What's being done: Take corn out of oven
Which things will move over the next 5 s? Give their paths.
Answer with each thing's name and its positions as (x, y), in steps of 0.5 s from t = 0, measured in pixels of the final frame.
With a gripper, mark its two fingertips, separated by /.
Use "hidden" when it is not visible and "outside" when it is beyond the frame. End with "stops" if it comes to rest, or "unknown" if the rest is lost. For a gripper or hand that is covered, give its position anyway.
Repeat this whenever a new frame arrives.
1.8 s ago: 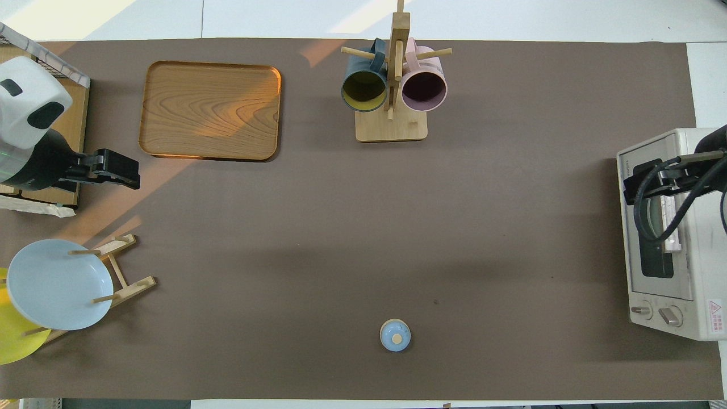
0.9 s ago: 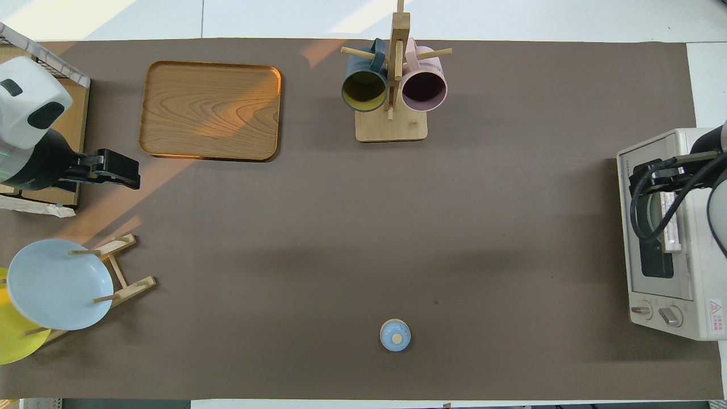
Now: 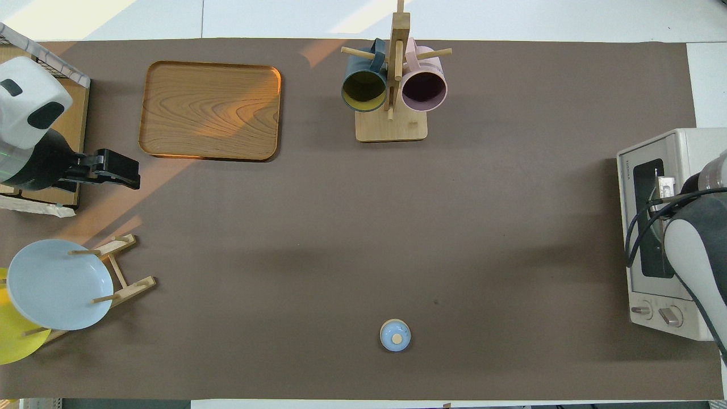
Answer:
toaster oven door: (655, 215) (650, 215) (608, 219) (591, 222) stops
light green plate: hidden hidden hidden hidden hidden (645, 214) (639, 212) (541, 217) (433, 223) (405, 225) (403, 225)
yellow corn cob: hidden hidden hidden hidden hidden (644, 211) (637, 211) (547, 217) (447, 224) (417, 226) (414, 226)
robot's left gripper: (133, 180)/(73, 184) (133, 180)/(73, 184) (133, 180)/(73, 184) (133, 180)/(73, 184) (133, 180)/(73, 184) (133, 180)/(73, 184) (133, 180)/(73, 184) (133, 180)/(73, 184) (133, 179)/(73, 183) (138, 174)/(77, 177) (150, 171)/(91, 173)
robot's right gripper: (668, 212)/(668, 213) (659, 212)/(658, 212) (577, 215)/(576, 215) (547, 217)/(546, 217) (566, 209)/(548, 208) (627, 217)/(590, 217) (602, 222)/(593, 222) (502, 217)/(501, 218) (385, 218)/(384, 218) (368, 221)/(360, 220) (399, 200)/(383, 198)

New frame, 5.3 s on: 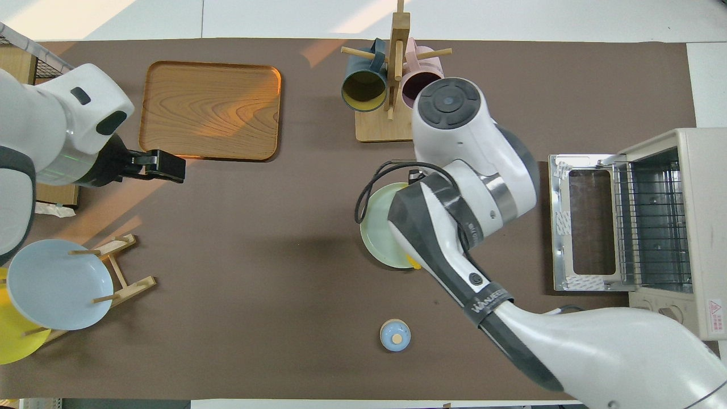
toaster oven door: (590, 223) (590, 223) (590, 223) (596, 221) (620, 217) (650, 215) stops
light green plate: (402, 225) (402, 225) (402, 225) (402, 225) (402, 225) (402, 225) (402, 225) (402, 225) (402, 223) (397, 207) (396, 206)
yellow corn cob: (413, 226) (413, 226) (413, 226) (413, 226) (413, 226) (413, 226) (413, 226) (413, 226) (407, 222) (356, 192) (219, 110)
robot's left gripper: (177, 174)/(119, 173) (297, 183)/(246, 184) (397, 211)/(353, 212) (430, 219)/(388, 218) (428, 217)/(387, 217) (429, 219)/(389, 220) (427, 220)/(392, 221) (425, 221)/(394, 222) (415, 214)/(393, 216) (312, 156)/(288, 158) (218, 96)/(195, 99)
robot's right gripper: (447, 193)/(444, 193) (512, 213)/(512, 213) (541, 219)/(541, 219) (551, 220)/(550, 220) (622, 215)/(621, 215) (671, 225)/(670, 225) (702, 216)/(665, 219) (707, 199)/(641, 206) (705, 194)/(640, 201) (710, 198)/(644, 206) (714, 199)/(649, 205)

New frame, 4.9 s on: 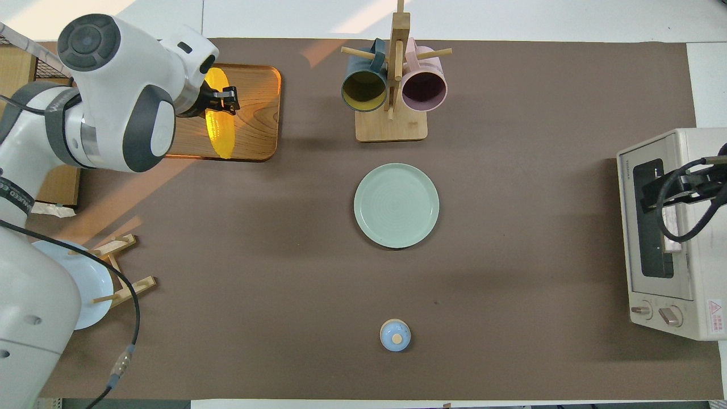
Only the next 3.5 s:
yellow corn cob: (220, 112) (211, 98) stops
robot's left gripper: (224, 102)/(200, 105) (215, 89)/(194, 92) (218, 85)/(178, 88) (173, 87)/(121, 91) (125, 154)/(62, 157) (124, 184)/(62, 189) (130, 182)/(68, 186) (136, 182)/(76, 186)

